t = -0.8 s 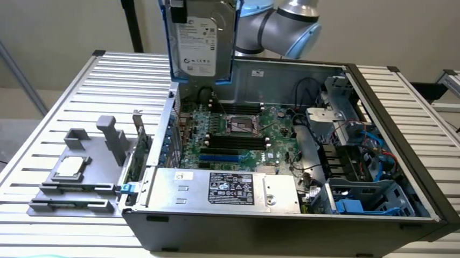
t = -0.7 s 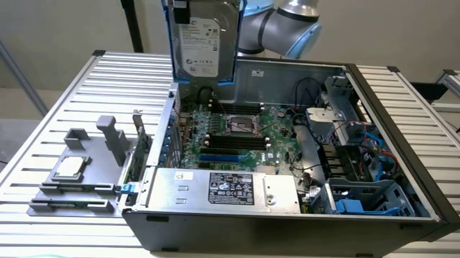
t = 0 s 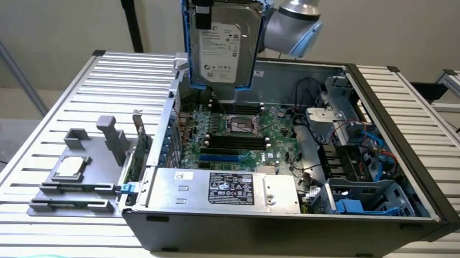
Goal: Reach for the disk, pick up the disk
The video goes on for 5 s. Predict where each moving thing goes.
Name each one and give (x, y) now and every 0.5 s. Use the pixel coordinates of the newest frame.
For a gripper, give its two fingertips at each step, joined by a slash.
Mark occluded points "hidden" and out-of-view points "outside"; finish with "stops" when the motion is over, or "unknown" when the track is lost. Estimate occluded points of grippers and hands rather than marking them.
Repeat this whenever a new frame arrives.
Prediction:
hard disk in blue caddy: (224, 45) (238, 49) (252, 54) (266, 58) (280, 63) (293, 68) (304, 74) (316, 81) (330, 91) (343, 100) (357, 109)
robot gripper: (203, 29)/(204, 23) (219, 33)/(219, 27) (233, 38)/(233, 31) (248, 43)/(247, 36) (262, 48)/(260, 41) (274, 54)/(272, 47) (285, 62)/(282, 54) (298, 70)/(295, 62) (311, 80)/(307, 71) (324, 90)/(320, 81) (339, 101)/(334, 91)

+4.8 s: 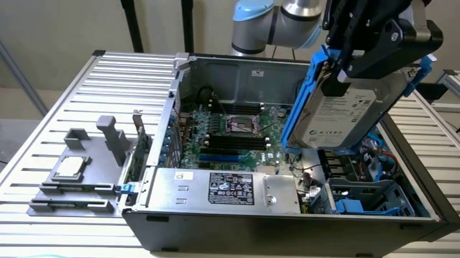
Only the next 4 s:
hard disk in blue caddy: (351, 105) (365, 115) (379, 122) (393, 127) (407, 132) (414, 134) (418, 134) (421, 135) (424, 135)
robot gripper: (333, 96)/(328, 87) (348, 108)/(343, 98) (366, 116)/(360, 106) (388, 121)/(382, 111) (411, 125)/(403, 115) (422, 127)/(414, 117) (426, 127)/(418, 117) (430, 128)/(422, 118) (434, 128)/(426, 118)

